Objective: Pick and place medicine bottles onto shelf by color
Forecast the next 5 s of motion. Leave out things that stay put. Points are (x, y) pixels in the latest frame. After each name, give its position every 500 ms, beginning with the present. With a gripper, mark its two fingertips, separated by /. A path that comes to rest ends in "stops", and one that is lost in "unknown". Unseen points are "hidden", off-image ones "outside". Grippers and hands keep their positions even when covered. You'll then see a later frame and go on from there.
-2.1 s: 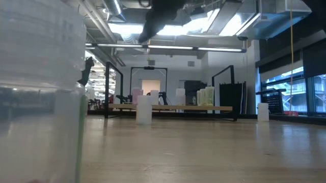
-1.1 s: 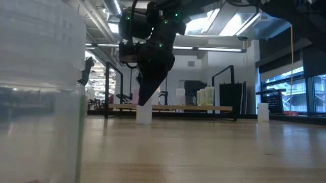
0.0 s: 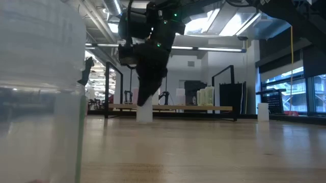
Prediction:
white medicine bottle: (145, 108) (146, 65) (153, 70) (153, 78) (154, 87) (154, 90) (155, 90) (156, 92) (154, 94) (153, 95) (152, 96)
robot's right gripper: (139, 104)/(140, 106) (141, 61)/(144, 65) (148, 68)/(152, 71) (150, 85)/(155, 86) (149, 88)/(154, 89) (150, 88)/(155, 89) (151, 89)/(156, 89) (151, 89)/(156, 90) (150, 95)/(156, 95) (148, 95)/(154, 95) (147, 93)/(152, 95)

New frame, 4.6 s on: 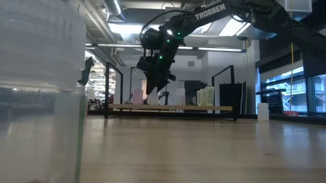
robot's left gripper: outside outside outside outside outside outside outside outside outside (81, 27)/(92, 24) (70, 40)/(84, 39)
robot's right gripper: (147, 94)/(153, 95) (147, 93)/(152, 95) (147, 94)/(154, 95) (145, 91)/(154, 93) (145, 85)/(154, 87) (149, 57)/(157, 62) (170, 19)/(175, 24) outside outside outside outside

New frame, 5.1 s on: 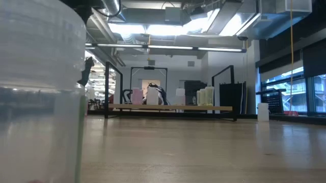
robot's left gripper: (67, 43)/(81, 42) (68, 64)/(83, 64) (71, 68)/(85, 68) (74, 72)/(82, 72) (85, 72)/(87, 73) (82, 88)/(79, 90) (84, 94)/(80, 99) (88, 96)/(83, 101) (87, 100)/(82, 105) (90, 98)/(85, 104) (84, 103)/(80, 108)

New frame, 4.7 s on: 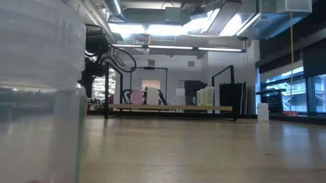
pink medicine bottle: hidden hidden hidden hidden hidden hidden hidden hidden hidden (92, 32) (113, 23)
robot's left gripper: (90, 99)/(85, 104) (84, 103)/(80, 108) (84, 102)/(81, 108) (85, 102)/(81, 108) (85, 103)/(82, 108) (84, 104)/(82, 106) (78, 104)/(77, 107) (81, 86)/(80, 88) (78, 55)/(78, 56) (87, 25)/(88, 25) (115, 22)/(114, 21)

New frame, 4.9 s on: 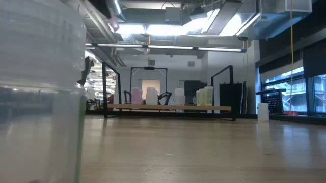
pink medicine bottle: (112, 20) (118, 32) (117, 32) (116, 33) (116, 39) (120, 64) (131, 85) (136, 103) (140, 106) (140, 108) (139, 109)
robot's left gripper: (110, 20)/(110, 20) (117, 31)/(114, 30) (114, 32)/(112, 29) (113, 30)/(112, 27) (112, 34)/(111, 31) (118, 62)/(116, 61) (131, 83)/(130, 83) (134, 101)/(133, 101) (138, 105)/(138, 105) (137, 107)/(136, 107) (137, 107)/(136, 108)

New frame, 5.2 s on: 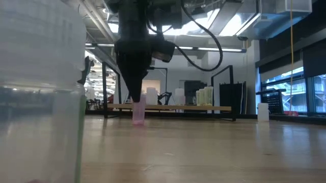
robot's left gripper: (137, 104)/(136, 104) (129, 66)/(129, 61) (115, 21)/(118, 11) (105, 1)/outside outside outside outside stops
robot's right gripper: outside outside outside outside outside outside/(161, 12) (148, 48)/(145, 55) (140, 76)/(137, 78) (135, 86)/(132, 85) (136, 103)/(132, 100) (135, 102)/(133, 101)

